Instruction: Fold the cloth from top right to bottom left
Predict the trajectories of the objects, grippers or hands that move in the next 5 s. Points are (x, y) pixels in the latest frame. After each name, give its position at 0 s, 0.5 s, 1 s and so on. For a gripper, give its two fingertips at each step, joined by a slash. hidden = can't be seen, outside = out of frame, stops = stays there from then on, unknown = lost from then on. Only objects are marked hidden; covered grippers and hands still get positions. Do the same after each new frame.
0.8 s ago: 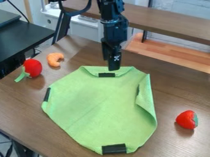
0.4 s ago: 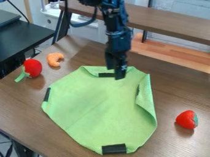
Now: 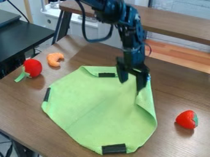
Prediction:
green cloth: (102, 107) (102, 107) (102, 107) (102, 107) (103, 107) (103, 107) (103, 107) (101, 107) (97, 106) (91, 106) (85, 106)
black robot gripper: (123, 82)/(140, 91) (131, 88)/(151, 94) (133, 88)/(153, 93) (134, 91)/(146, 94) (132, 93)/(143, 97) (132, 94)/(142, 98) (135, 96)/(140, 98) (133, 93)/(136, 94) (117, 78)/(119, 79) (80, 88)/(84, 89) (59, 85)/(68, 86)

